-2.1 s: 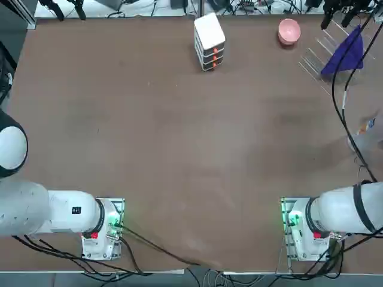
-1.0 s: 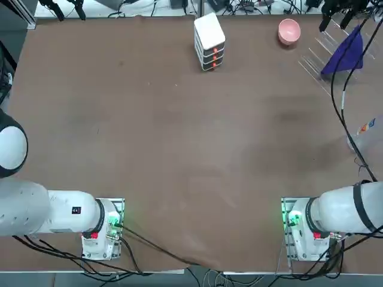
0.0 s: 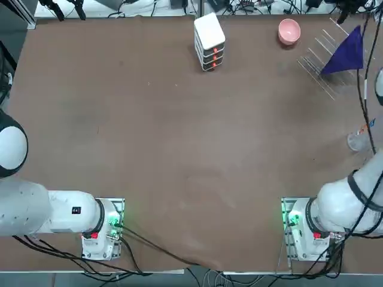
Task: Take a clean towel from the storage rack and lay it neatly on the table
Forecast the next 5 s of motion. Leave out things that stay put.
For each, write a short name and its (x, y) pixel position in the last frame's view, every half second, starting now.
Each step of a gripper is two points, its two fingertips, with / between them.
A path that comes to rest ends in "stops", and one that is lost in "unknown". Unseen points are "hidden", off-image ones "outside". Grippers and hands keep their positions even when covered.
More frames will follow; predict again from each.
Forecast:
right gripper: (339, 23)/(343, 19) (351, 19)/(354, 15) (353, 25)/(357, 20) (351, 31)/(356, 26) (352, 33)/(357, 29) stops

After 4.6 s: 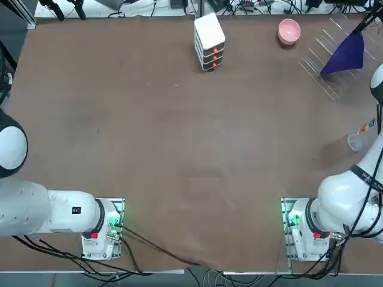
purple towel: (348, 56) (348, 56) (349, 53) (351, 50) (347, 44) (314, 56) (282, 70) (275, 80) (269, 91) (271, 94) (273, 95)
right gripper: (353, 33)/(357, 32) (355, 32)/(358, 30) (362, 24)/(365, 24) (369, 17)/(372, 17) (363, 17)/(366, 17) (326, 28)/(328, 28) (292, 50)/(295, 50) (287, 61)/(290, 62) (281, 73)/(284, 74) (288, 79)/(291, 80) (291, 81)/(294, 82)

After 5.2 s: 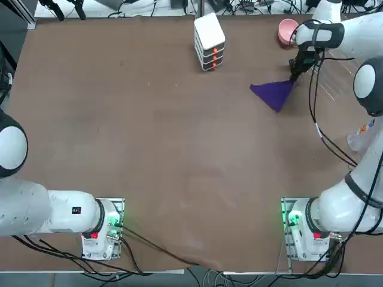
purple towel: (274, 94) (277, 93) (280, 92) stops
right gripper: (291, 81)/(294, 81) (293, 80)/(298, 81) (296, 80)/(303, 80) (296, 78)/(308, 78) (296, 78)/(309, 77) (299, 80)/(308, 80) (300, 82)/(305, 83) (300, 83)/(303, 84) (300, 81)/(303, 81) (298, 81)/(301, 82) (287, 85)/(290, 86)

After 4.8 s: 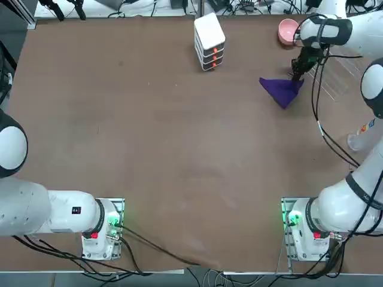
purple towel: (282, 91) (281, 92) (280, 93) (275, 99) (271, 102) stops
right gripper: (293, 81)/(296, 82) (280, 89)/(283, 89) (267, 98)/(270, 99) (254, 113)/(257, 113) (250, 114)/(260, 113) (256, 88)/(270, 92) (260, 73)/(273, 80) (259, 68)/(271, 76) (254, 74)/(265, 81) stops

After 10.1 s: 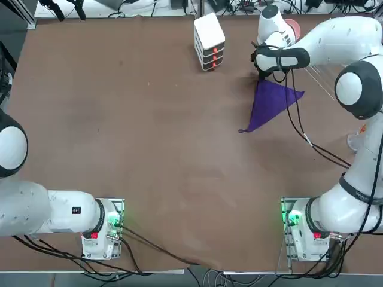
purple towel: (271, 102) (271, 102) (271, 102) (271, 103) (272, 103) (275, 106) (278, 110) (279, 112) stops
right gripper: (260, 79)/(262, 80) (261, 78)/(263, 78) (264, 80)/(267, 81) (273, 88)/(276, 89) (287, 100)/(290, 100) (300, 113)/(303, 112) (305, 122)/(310, 121) (304, 126)/(312, 124) (298, 110)/(315, 108) (293, 75)/(311, 75) (293, 46)/(311, 50)

